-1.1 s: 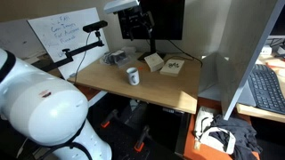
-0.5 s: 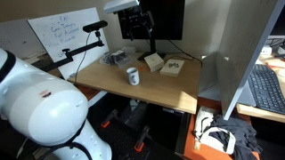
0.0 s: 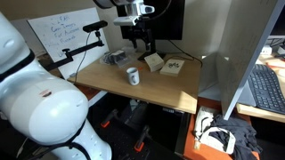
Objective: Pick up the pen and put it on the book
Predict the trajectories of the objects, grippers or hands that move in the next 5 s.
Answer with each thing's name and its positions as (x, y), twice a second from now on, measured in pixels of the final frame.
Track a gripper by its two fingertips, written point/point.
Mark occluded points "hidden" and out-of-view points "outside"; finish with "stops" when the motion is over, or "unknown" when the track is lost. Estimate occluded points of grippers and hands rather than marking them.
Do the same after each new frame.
gripper: (147, 50)/(136, 48) (139, 54)/(133, 49) (136, 57)/(131, 53) (136, 57)/(132, 52) (140, 63)/(135, 59) (142, 65)/(137, 60) (138, 69)/(133, 65) (138, 71)/(133, 67) (138, 72)/(133, 69) (137, 72)/(134, 71) (137, 72)/(136, 71)

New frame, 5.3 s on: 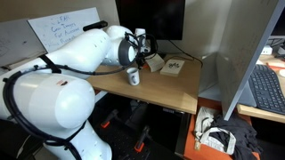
gripper: (140, 69)/(139, 69) (142, 60)/(141, 59) (138, 55)/(137, 54) (138, 48)/(138, 47) (137, 49)/(137, 47) (137, 48)/(137, 47) (140, 44)/(140, 43) (133, 47)/(133, 47) (128, 53)/(127, 52) (128, 60)/(128, 59) (131, 63)/(131, 61)

